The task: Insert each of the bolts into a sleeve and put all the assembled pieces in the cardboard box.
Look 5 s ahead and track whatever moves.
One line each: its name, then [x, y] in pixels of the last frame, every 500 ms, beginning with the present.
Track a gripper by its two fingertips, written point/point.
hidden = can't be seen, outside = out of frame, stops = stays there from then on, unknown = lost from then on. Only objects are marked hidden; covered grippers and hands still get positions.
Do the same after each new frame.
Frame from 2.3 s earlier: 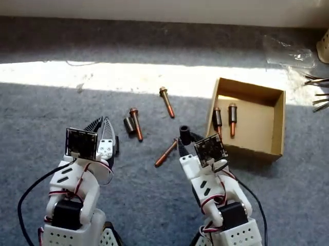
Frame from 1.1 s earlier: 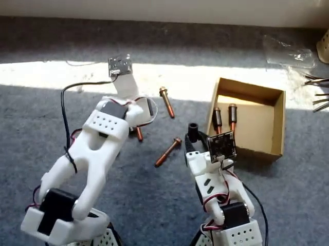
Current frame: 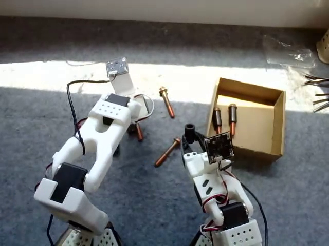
copper-tipped bolt: [136, 124] [136, 124] [136, 124] [135, 123] [135, 121] [134, 120] [134, 118] [126, 112] [117, 106] [116, 109] [121, 115]
black sleeve: [190, 133] [190, 133] [190, 133] [190, 133] [190, 133] [190, 133] [190, 133] [176, 137] [159, 141] [146, 145] [140, 146]
left gripper: [125, 114]/[140, 113] [123, 114]/[139, 112] [126, 115]/[140, 113] [130, 114]/[137, 113] [130, 112]/[137, 111] [130, 109]/[138, 109] [131, 107]/[138, 107] [122, 101]/[130, 102] [110, 95]/[121, 96] [107, 98]/[118, 99] [110, 104]/[122, 106]
right gripper: [184, 136]/[195, 132] [184, 136]/[195, 132] [184, 136]/[195, 132] [184, 136]/[195, 132] [184, 136]/[195, 132] [184, 136]/[195, 132] [184, 136]/[195, 132] [170, 140]/[182, 135] [153, 145]/[164, 138] [140, 149]/[150, 140] [135, 150]/[144, 141]

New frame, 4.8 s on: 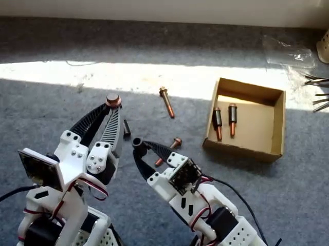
copper-tipped bolt: [118, 114] [124, 115] [135, 115] [141, 114] [142, 115] [144, 117] [148, 122] [154, 131] [155, 133] [155, 135] [156, 136]
black sleeve: [139, 147] [142, 145] [146, 142] [148, 141] [148, 141] [148, 141] [152, 139] [155, 137] stops
left gripper: [107, 104]/[119, 106] [114, 104]/[126, 106] [124, 105]/[137, 107] [130, 103]/[142, 105] [131, 103]/[143, 105] [133, 106]/[145, 108] [137, 110]/[149, 112] [144, 118]/[155, 120] [145, 120]/[157, 122] [145, 122]/[160, 124] [145, 122]/[164, 126]
right gripper: [134, 151]/[143, 141] [136, 149]/[146, 139] [140, 145]/[150, 136] [142, 145]/[152, 136] [142, 146]/[153, 136] [143, 145]/[153, 135] [147, 143]/[157, 133] [150, 141]/[159, 132] stops

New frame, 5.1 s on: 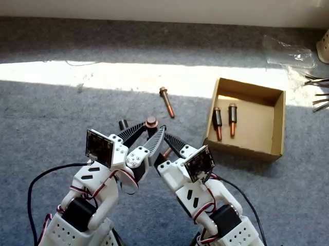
copper-tipped bolt: [156, 136] [156, 138] [156, 139] [165, 133] [190, 129] [211, 132] [225, 126] [239, 120] [247, 117] [246, 116] [245, 115]
black sleeve: [155, 136] [154, 136] [154, 135] [163, 130] [189, 125] [210, 127] [225, 122] [239, 117] [247, 113] hidden hidden
left gripper: [145, 122]/[165, 126] [136, 114]/[153, 118] [125, 107]/[143, 109] [101, 101]/[113, 101] [91, 106]/[94, 106] [88, 111]/[91, 111] [89, 114]/[92, 114] [89, 117]/[92, 118] [88, 119]/[91, 119] [86, 119]/[89, 119] [83, 119]/[86, 119]
right gripper: [150, 141]/[160, 132] [149, 140]/[159, 132] [148, 139]/[159, 132] [157, 133]/[169, 127] [183, 128]/[194, 124] [204, 130]/[216, 127] [219, 124]/[230, 122] [234, 118]/[244, 117] [242, 114]/[253, 113] [240, 113]/[252, 112] [238, 113]/[251, 111]

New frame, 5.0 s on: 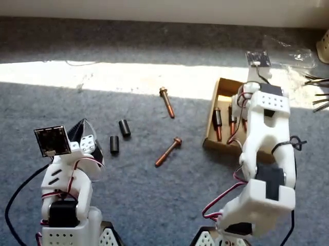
black sleeve: [124, 128] [124, 128] [124, 128] [124, 128] [124, 128] [124, 128] hidden hidden hidden hidden [119, 121]
left gripper: [83, 119]/[86, 119] [78, 127]/[81, 127] [73, 135]/[76, 135] [55, 142]/[58, 142] [51, 142]/[54, 142] [52, 138]/[55, 138] [52, 137]/[55, 137] [52, 137]/[55, 137] [52, 137]/[55, 137] [52, 137]/[55, 137] [54, 135]/[58, 135]
right gripper: [238, 113]/[251, 111] [202, 111]/[214, 107] [166, 109]/[177, 104] [139, 114]/[150, 108] [120, 116]/[131, 110] [119, 124]/[130, 119] [119, 128]/[131, 124] [119, 129]/[130, 125] [118, 129]/[129, 126] [117, 128]/[127, 125] [114, 114]/[124, 111]

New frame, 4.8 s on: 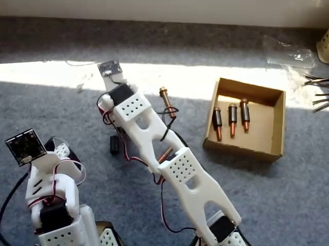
black sleeve: [121, 127] hidden [151, 47] [189, 72] [226, 97] [253, 117] [235, 123] [218, 129] [204, 134] [206, 135] [208, 136]
left gripper: [52, 136]/[56, 136] [59, 132]/[62, 132] [79, 135]/[82, 135] [79, 133]/[82, 133] [78, 132]/[82, 132] [79, 130]/[83, 130] [86, 131]/[90, 131] [92, 131]/[96, 131] [102, 131]/[106, 132] [123, 130]/[129, 134] [144, 129]/[152, 135]
right gripper: [116, 127]/[126, 124] [114, 92]/[125, 88] [144, 48]/[158, 44] [180, 71]/[197, 66] [215, 93]/[236, 88] [241, 112]/[264, 107] [225, 119]/[245, 114] [209, 125]/[226, 121] [197, 130]/[211, 127] [199, 130]/[213, 128] [201, 131]/[214, 129]

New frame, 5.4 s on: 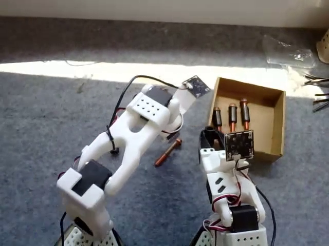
black sleeve: [210, 136] [211, 136] [212, 136] [213, 136] [213, 136] [213, 136] [213, 136] [205, 135] [190, 134] [176, 132] [159, 134]
copper-tipped bolt: [169, 152] [170, 153] [171, 154] [172, 156] [173, 158] [174, 158] hidden hidden hidden hidden [119, 107]
left gripper: [161, 128]/[171, 137] [164, 133]/[174, 142] [167, 138]/[177, 147] [171, 143]/[181, 152] [174, 146]/[183, 157] [178, 150]/[184, 158] [180, 148]/[184, 154] [169, 132]/[175, 138] [151, 109]/[159, 115] [131, 98]/[142, 103] [114, 97]/[128, 102]
right gripper: [203, 132]/[216, 130] [204, 132]/[217, 130] [206, 131]/[219, 130] [207, 131]/[220, 130] [207, 131]/[220, 130] [207, 131]/[220, 130] [207, 131]/[220, 130] [198, 131]/[211, 129] [183, 130]/[195, 127] [169, 129]/[181, 125] [151, 133]/[162, 126]

